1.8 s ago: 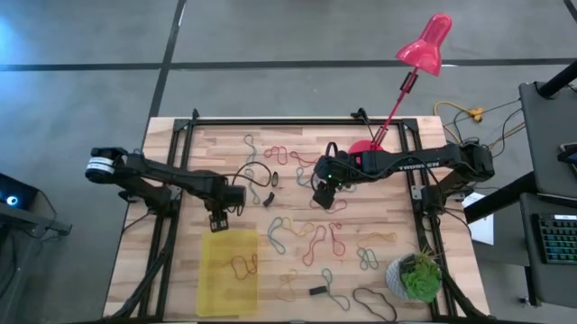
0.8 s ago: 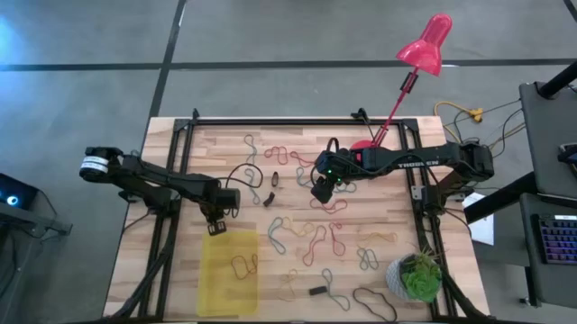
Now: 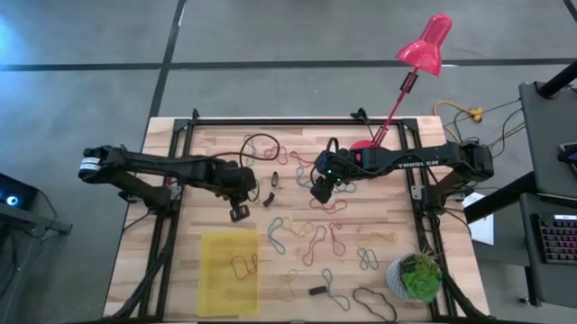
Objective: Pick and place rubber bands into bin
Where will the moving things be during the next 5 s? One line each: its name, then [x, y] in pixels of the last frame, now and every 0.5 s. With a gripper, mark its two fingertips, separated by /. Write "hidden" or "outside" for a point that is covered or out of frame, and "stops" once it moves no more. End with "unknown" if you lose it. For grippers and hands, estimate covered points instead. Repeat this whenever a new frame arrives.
yellow rubber band: hidden hidden hidden hidden [273, 258] hidden hidden hidden hidden hidden [227, 262]
robot's left gripper: [249, 196]/[249, 196] [230, 210]/[230, 210] [226, 253]/[226, 253] [228, 240]/[228, 240] [227, 230]/[227, 230] [226, 233]/[226, 233] [227, 232]/[227, 232] [228, 231]/[228, 231] [227, 230]/[227, 230] [228, 227]/[228, 227] [224, 220]/[224, 220]
robot's right gripper: [316, 182]/[322, 174] [318, 183]/[323, 175] [317, 183]/[322, 175] [319, 202]/[320, 193] [289, 227]/[288, 217] [270, 247]/[271, 237] [274, 243]/[275, 238] [274, 240]/[274, 239] [272, 239]/[272, 239] [250, 228]/[250, 228] [240, 242]/[240, 242]

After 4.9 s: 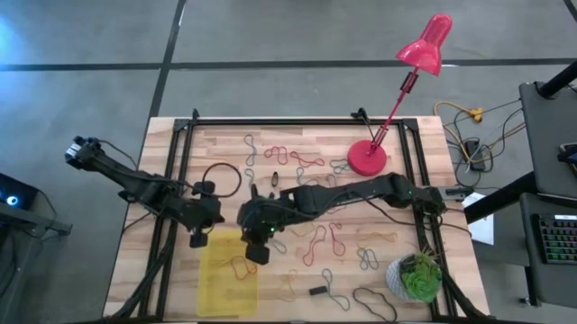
teal rubber band: [252, 186] [252, 186] [252, 186] [252, 186] [252, 186] [252, 186] [253, 188] [235, 200] [225, 241] [229, 261] [232, 265]
robot's left gripper: [225, 220]/[225, 220] [227, 212]/[227, 212] [229, 202]/[230, 209] [249, 181]/[249, 187] [254, 185]/[251, 191] [254, 189]/[252, 193] [251, 186]/[251, 186] [228, 192]/[228, 192] [213, 241]/[213, 241] [219, 265]/[219, 265] [228, 245]/[232, 255]
robot's right gripper: [242, 239]/[242, 239] [233, 257]/[234, 256] [241, 246]/[243, 237] [293, 223]/[298, 212] [308, 225]/[311, 214] [311, 219]/[315, 209] [314, 219]/[317, 208] [310, 211]/[312, 201] [304, 199]/[305, 189] [304, 197]/[304, 187] [306, 194]/[305, 183]

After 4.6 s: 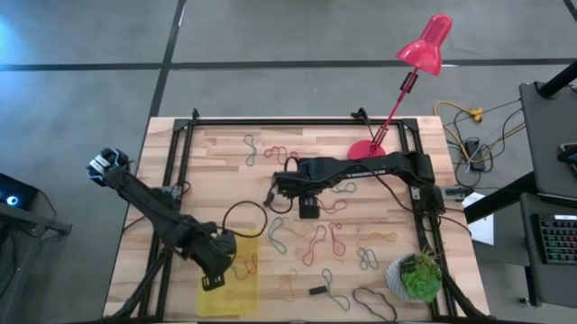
pinkish-red rubber band: [328, 206] [328, 206] [328, 206] [328, 206] [328, 206] [327, 206] [306, 197] [270, 204] [241, 235] [238, 251] [242, 260]
robot's left gripper: [222, 264]/[222, 266] [234, 231]/[239, 240] [240, 172]/[245, 179] [239, 161]/[244, 168] [238, 164]/[243, 171] [238, 164]/[243, 172] [239, 163]/[243, 171] [221, 164]/[225, 172] [205, 158]/[209, 166] stops
robot's right gripper: [305, 196]/[304, 186] [310, 194]/[309, 183] [333, 194]/[335, 184] [334, 213]/[333, 203] [329, 214]/[328, 206] [324, 211]/[324, 211] [302, 186]/[302, 186] [267, 194]/[267, 194] [235, 238]/[235, 238] [239, 267]/[239, 267] [238, 267]/[239, 260]

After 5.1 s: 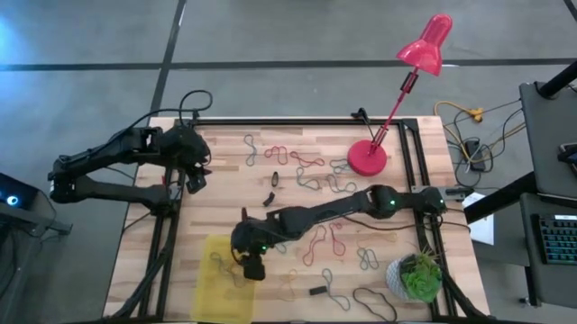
robot's left gripper: [208, 161]/[211, 170] [218, 164]/[221, 173] [242, 143]/[249, 149] [246, 143]/[253, 145] [246, 147]/[254, 149] [236, 152]/[238, 159] [238, 161]/[243, 168] [235, 179]/[239, 186] [246, 162]/[252, 168] [250, 167]/[257, 171] [250, 158]/[257, 162]
robot's right gripper: [240, 265]/[240, 255] [289, 266]/[288, 255] [323, 280]/[327, 269] [338, 268]/[345, 259] [349, 254]/[358, 248] [348, 251]/[356, 243] [352, 252]/[359, 244] [361, 257]/[368, 249] [365, 252]/[372, 244] [365, 249]/[373, 242] [367, 247]/[375, 240]

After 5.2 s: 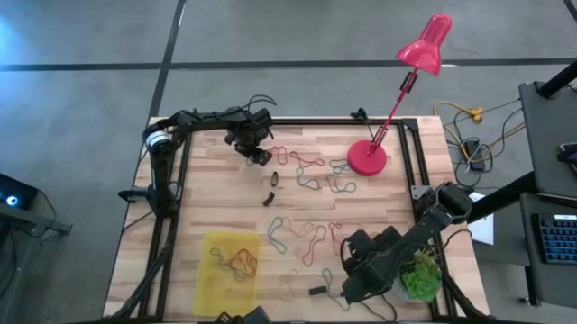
robot's left gripper: [250, 156]/[256, 161] [249, 158]/[255, 162] [252, 164]/[258, 168] [245, 154]/[251, 159] [241, 154]/[246, 158] [242, 157]/[245, 159] [246, 156]/[249, 158] [242, 158]/[245, 160] [253, 157]/[256, 159] [272, 150]/[275, 152] [253, 151]/[256, 151]

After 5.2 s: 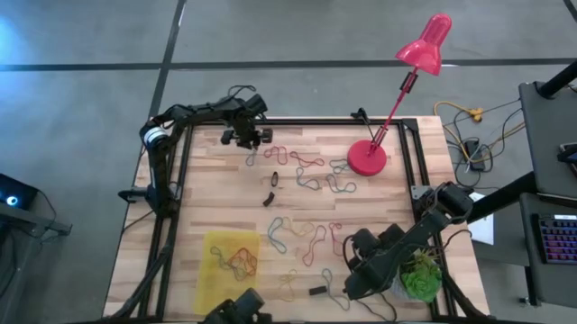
robot's left gripper: [252, 147]/[256, 147] [251, 148]/[254, 148] [256, 149]/[260, 149] [244, 152]/[247, 153] [240, 164]/[244, 165] [246, 157]/[250, 157] [249, 159]/[253, 159] [248, 152]/[252, 153] [246, 156]/[249, 156] [247, 159]/[249, 160] [253, 161]/[253, 161]
robot's right gripper: [374, 245]/[382, 238] [375, 243]/[383, 236] [377, 241]/[385, 235] [379, 239]/[387, 233] [383, 236]/[390, 230] stops

